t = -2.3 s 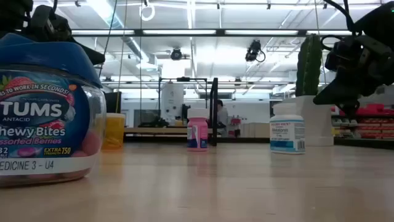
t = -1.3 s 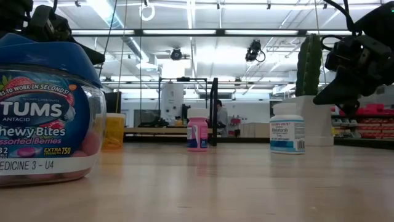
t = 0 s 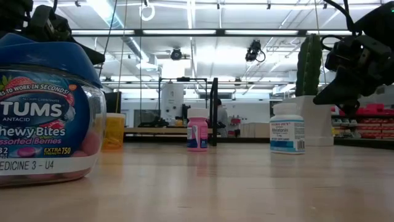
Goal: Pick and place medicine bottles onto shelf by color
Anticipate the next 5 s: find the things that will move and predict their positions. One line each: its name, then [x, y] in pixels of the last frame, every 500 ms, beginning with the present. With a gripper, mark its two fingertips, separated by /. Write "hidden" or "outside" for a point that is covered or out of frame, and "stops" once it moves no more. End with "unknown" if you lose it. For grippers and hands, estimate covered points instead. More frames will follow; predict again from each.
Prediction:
robot's left gripper: [104, 60]/[104, 58] [105, 60]/[104, 58] [103, 20]/[102, 17] outside outside outside outside outside outside [127, 34]/[133, 17] [119, 35]/[126, 17]
robot's right gripper: [313, 104]/[313, 105] [313, 104]/[313, 105] [313, 104]/[313, 105] [312, 103]/[312, 104] [298, 73]/[297, 74] [272, 9]/[272, 10] [236, 10]/[236, 11] [219, 29]/[226, 44] [233, 40]/[244, 61] [257, 57]/[264, 74] [230, 40]/[239, 61]

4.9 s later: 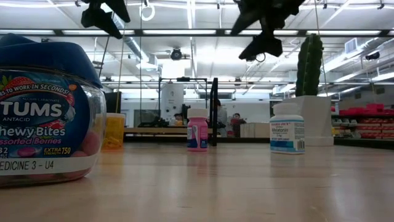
pink medicine bottle: [198, 130] [198, 130] [198, 130] [198, 130] [198, 130] [198, 130] [198, 130] [198, 130] [190, 111] [182, 92] [174, 73]
robot's left gripper: [121, 38]/[129, 22] [105, 38]/[108, 22] [95, 41]/[97, 26] stops
robot's right gripper: [231, 36]/[239, 58] [204, 55]/[214, 73] [195, 84]/[201, 93] [193, 105]/[199, 108] [191, 108]/[199, 111] [191, 108]/[199, 111] [201, 124]/[209, 124] [193, 119]/[201, 120] [192, 118]/[199, 120] [184, 107]/[190, 108] [171, 61]/[178, 66]

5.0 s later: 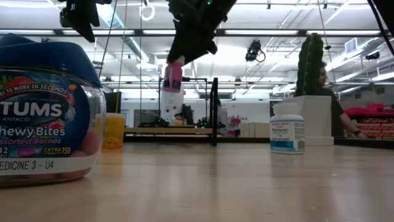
pink medicine bottle: [174, 73] [171, 59] [176, 67] [181, 74] [185, 82] [187, 90] [188, 98] [190, 105] [191, 111] [192, 117] [193, 117]
robot's left gripper: [94, 42]/[98, 27] [94, 42]/[97, 27] [94, 42]/[97, 26] [94, 42]/[97, 26] [104, 42]/[111, 27] [113, 42]/[125, 27] [115, 43]/[124, 29] [115, 43]/[123, 29] [111, 45]/[119, 31] stops
robot's right gripper: [171, 61]/[178, 66] [169, 47]/[177, 53] [167, 41]/[175, 47] [181, 59]/[188, 62] [181, 74]/[188, 77] [173, 75]/[179, 77] [183, 92]/[189, 94] [187, 103]/[193, 103] [189, 108]/[195, 108] [188, 105]/[196, 106] [188, 87]/[196, 90]

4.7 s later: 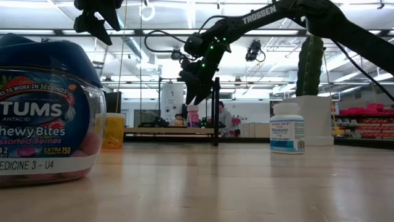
orange pill bottle with white cap: [111, 131] [111, 131] [111, 131] [111, 131] [111, 131] [111, 131] [111, 131] [111, 131] [111, 131] [121, 131] [146, 131]
robot's left gripper: [111, 45]/[119, 31] [112, 45]/[119, 31] [123, 60]/[126, 49] [118, 82]/[116, 69] [117, 89]/[110, 81] [107, 106]/[99, 99] [95, 123]/[83, 120] [111, 122]/[98, 121] [111, 135]/[100, 136] [125, 124]/[120, 123] [156, 95]/[153, 93]
robot's right gripper: [187, 102]/[195, 103] [189, 72]/[197, 75] [191, 33]/[196, 42] outside/[213, 5] outside/[223, 2] outside/[225, 7] outside/[227, 1] outside outside outside outside

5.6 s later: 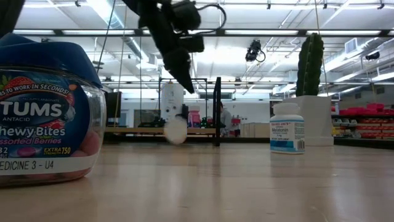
orange pill bottle with white cap: [175, 130] [177, 139] [199, 140] [197, 140] [195, 140] stops
white aspirin bottle: hidden hidden hidden hidden hidden hidden hidden hidden hidden [120, 93] [167, 86]
robot's left gripper: [193, 93]/[193, 93] [175, 97]/[173, 93] [111, 72]/[108, 63] [47, 53]/[22, 33] [31, 95]/outside [36, 95]/[3, 82] [39, 106]/[17, 99] [31, 109]/[19, 104] [48, 102]/[50, 95] [117, 83]/[125, 76] [168, 75]/[175, 70]
robot's right gripper: outside outside outside outside outside outside outside outside outside/[251, 0] [245, 0]/[251, 5] [252, 2]/[258, 6]

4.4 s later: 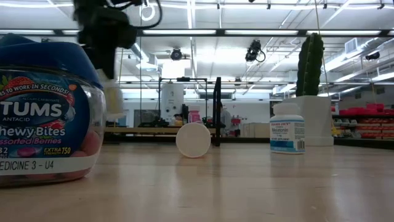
white aspirin bottle: [109, 95] [164, 83] [180, 96] [190, 105] [192, 111] stops
robot's left gripper: [105, 86]/[112, 79] [160, 76]/[168, 70] [180, 87]/[185, 84] [188, 96]/[193, 94] [188, 102]/[193, 100] [185, 101]/[192, 99] [168, 71]/[177, 63] [159, 28]/[168, 10] [133, 5]/outside [131, 42]/[126, 20] [123, 63]/[121, 43]
robot's right gripper: outside/[250, 2] [251, 2]/[257, 6] [255, 6]/[262, 10] [258, 11]/[265, 14] [259, 12]/[266, 15] [259, 12]/[266, 15] [258, 8]/[264, 16] [272, 33]/[280, 51] [266, 63]/[286, 77] [271, 85]/[295, 95] [279, 110]/[301, 118]

